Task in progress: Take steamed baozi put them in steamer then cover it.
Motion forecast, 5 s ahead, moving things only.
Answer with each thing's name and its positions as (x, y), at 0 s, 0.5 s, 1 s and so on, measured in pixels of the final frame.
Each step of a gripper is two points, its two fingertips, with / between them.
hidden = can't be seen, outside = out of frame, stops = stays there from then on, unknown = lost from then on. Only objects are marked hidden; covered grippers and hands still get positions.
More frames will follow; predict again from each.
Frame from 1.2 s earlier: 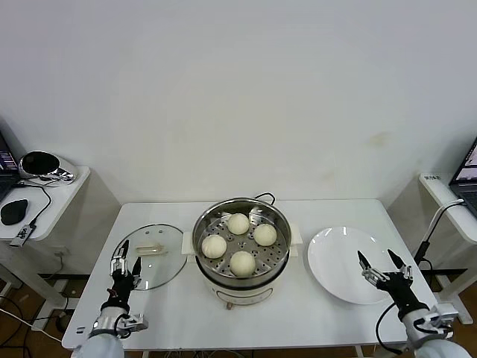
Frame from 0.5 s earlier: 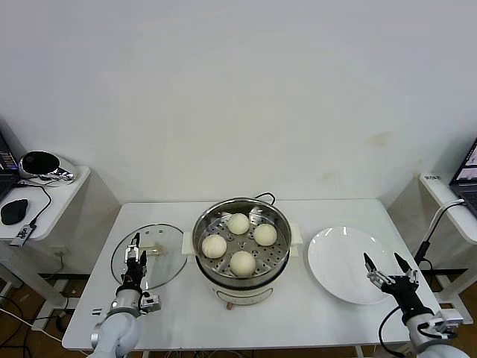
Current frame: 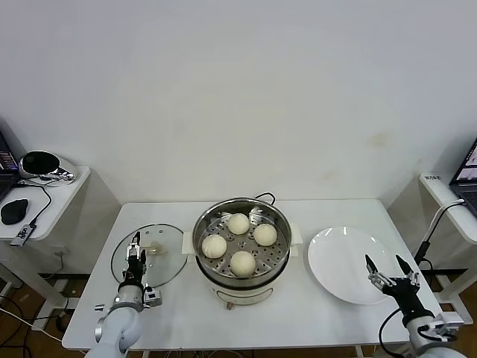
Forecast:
glass lid with white handle: (149, 256) (149, 256) (149, 256) (149, 256) (149, 256) (144, 257) (120, 256) (120, 242) (155, 225) (200, 216) (232, 223)
left gripper: (139, 231)/(144, 249) (142, 230)/(147, 247) (141, 230)/(146, 246) (141, 230)/(145, 246) (141, 230)/(144, 245) (136, 234)/(138, 245) (109, 232)/(112, 243) (104, 216)/(108, 228) (138, 198)/(143, 212) (185, 187)/(189, 202) (221, 192)/(223, 207)
right gripper: (366, 254)/(397, 255) (367, 257)/(398, 258) (367, 259)/(398, 260) (367, 261)/(397, 263) (367, 263)/(397, 265) (368, 260)/(398, 262) (366, 257)/(396, 259) (362, 257)/(392, 260) (359, 260)/(389, 263) (356, 263)/(386, 267) (355, 265)/(384, 269)

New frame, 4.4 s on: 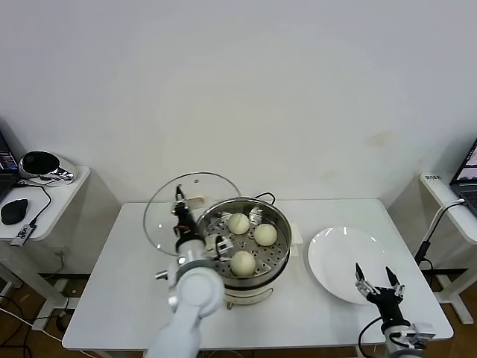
glass lid with white handle: (193, 215) (226, 221) (245, 229) (243, 235) stops
left gripper: (178, 186)/(183, 201) (214, 191)/(217, 206) (235, 198)/(237, 213) (235, 205)/(237, 219) (234, 208)/(237, 222) (234, 208)/(237, 223) (237, 204)/(239, 226) (234, 202)/(239, 227) (207, 203)/(224, 225) (178, 236)/(202, 252) (149, 270)/(179, 279)
right gripper: (356, 263)/(386, 266) (355, 265)/(385, 269) (354, 266)/(383, 270) (352, 267)/(381, 272) (352, 268)/(381, 272) (352, 268)/(381, 272) (353, 269)/(382, 273) (352, 270)/(381, 274) (347, 272)/(377, 274) (341, 277)/(371, 277) (335, 282)/(365, 280)

